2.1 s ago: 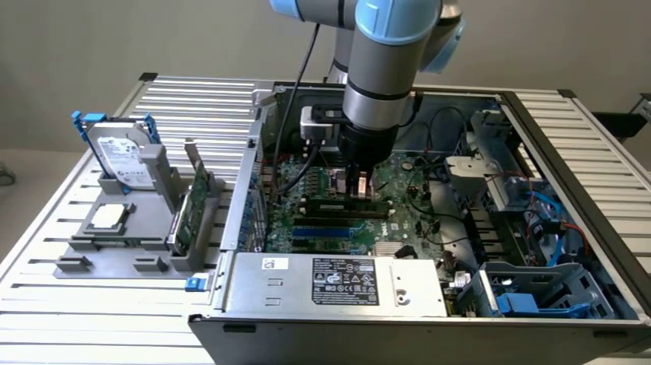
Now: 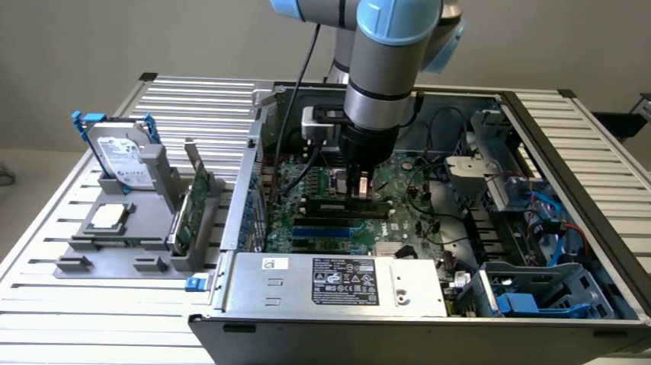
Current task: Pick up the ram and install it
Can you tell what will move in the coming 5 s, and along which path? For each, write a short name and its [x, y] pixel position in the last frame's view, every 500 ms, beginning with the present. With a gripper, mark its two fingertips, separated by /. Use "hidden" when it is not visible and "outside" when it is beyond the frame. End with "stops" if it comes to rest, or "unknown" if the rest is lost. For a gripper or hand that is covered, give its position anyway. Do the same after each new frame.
gripper: [351, 204]/[351, 206] [351, 205]/[351, 206] [350, 205]/[351, 207] [350, 205]/[351, 207] [350, 203]/[351, 210] [350, 195]/[351, 209] [350, 187]/[351, 201] [350, 191]/[350, 196] stops

